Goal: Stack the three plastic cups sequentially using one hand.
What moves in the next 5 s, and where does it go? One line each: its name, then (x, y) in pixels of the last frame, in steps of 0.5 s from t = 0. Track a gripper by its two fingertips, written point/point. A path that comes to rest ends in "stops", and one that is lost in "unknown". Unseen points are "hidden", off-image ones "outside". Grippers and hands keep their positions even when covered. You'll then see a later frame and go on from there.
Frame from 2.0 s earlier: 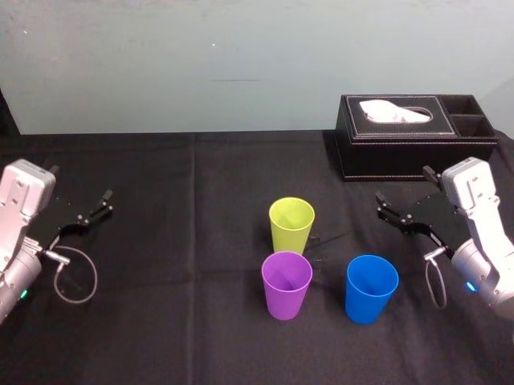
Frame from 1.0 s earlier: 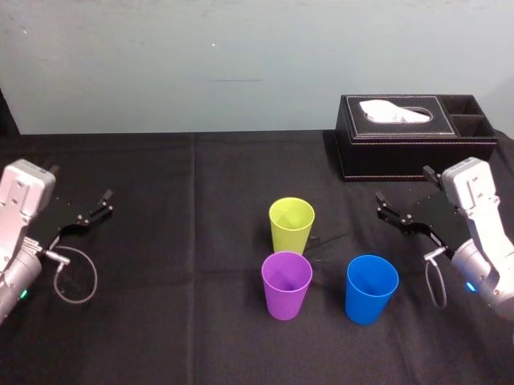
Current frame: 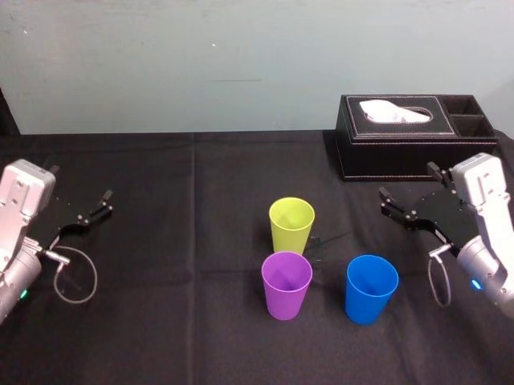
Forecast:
robot's right gripper: (380, 186)/(425, 164) (400, 193)/(444, 171) (416, 232)/(456, 204) (414, 275)/(448, 237) (400, 310)/(429, 269) (387, 325)/(413, 285) (379, 320)/(404, 284) (368, 313)/(393, 276) (358, 306)/(383, 269) (347, 298)/(373, 261) (349, 295)/(371, 264)

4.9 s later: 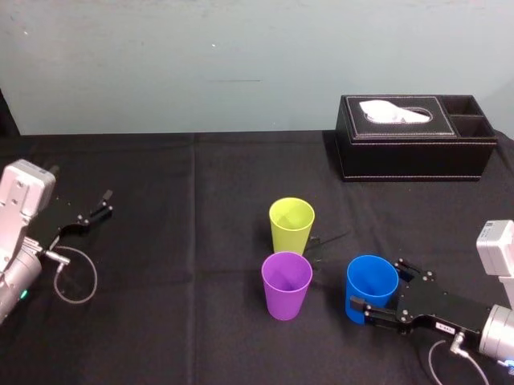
blue plastic cup: (370, 289) (370, 289) (370, 289) (377, 271) (360, 227) (327, 197) (308, 189) (300, 184) (297, 188) (295, 192) (293, 197)
robot's right gripper: (348, 297)/(372, 263) (350, 293)/(369, 266) (351, 293)/(369, 266) (358, 273)/(379, 247) (344, 227)/(365, 199) (304, 198)/(326, 172) (287, 190)/(309, 166) (278, 184)/(300, 161) (275, 189)/(297, 166) (275, 191)/(297, 169) (272, 198)/(294, 176)

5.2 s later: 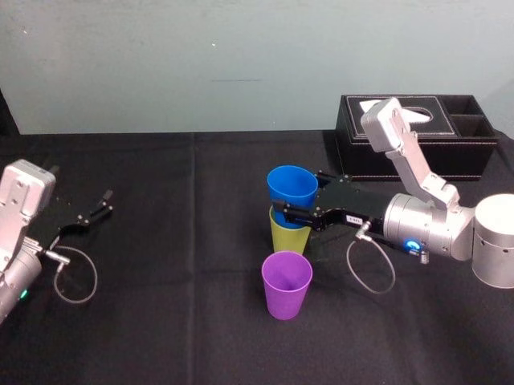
blue plastic cup: (292, 199) (292, 211) (292, 223) stops
robot's right gripper: (272, 199)/(293, 177) (269, 203)/(298, 173) (272, 204)/(301, 173) (302, 228)/(330, 190) (324, 280)/(346, 237) (315, 313)/(335, 269) (295, 326)/(315, 283) (289, 319)/(309, 277) (282, 308)/(303, 266) (272, 300)/(294, 259) (269, 300)/(290, 259)

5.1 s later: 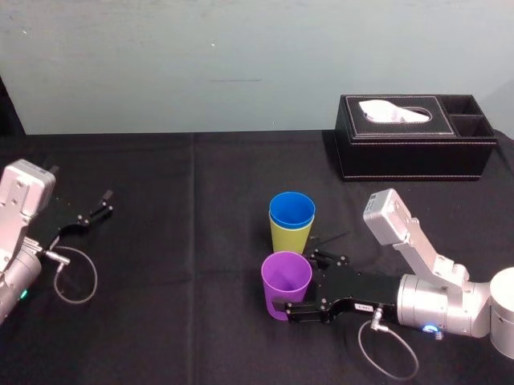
purple plastic cup: (286, 285) (285, 285) (285, 284) (293, 270) (306, 234) (309, 199) (304, 186) (298, 183) (295, 187) (293, 196) (292, 211)
robot's right gripper: (269, 299)/(290, 260) (271, 294)/(287, 264) (271, 294)/(287, 264) (278, 282)/(295, 250) (291, 244)/(310, 212) (293, 199)/(314, 175) (288, 182)/(310, 160) (281, 184)/(303, 162) (278, 189)/(299, 167) (276, 193)/(299, 170) (274, 197)/(303, 166)

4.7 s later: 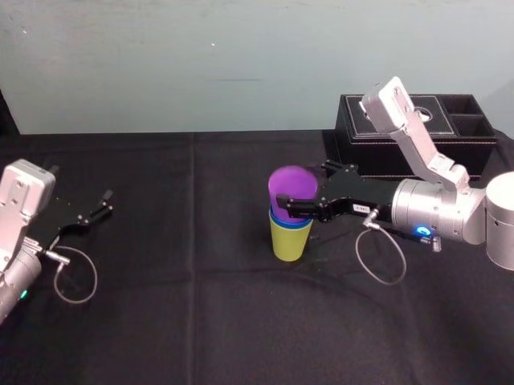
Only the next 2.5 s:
purple plastic cup: (292, 200) (292, 218) stops
robot's right gripper: (275, 195)/(301, 168) (274, 196)/(304, 166) (333, 182)/(368, 154) (374, 201)/(412, 181) (379, 210)/(416, 192) (379, 209)/(416, 191)

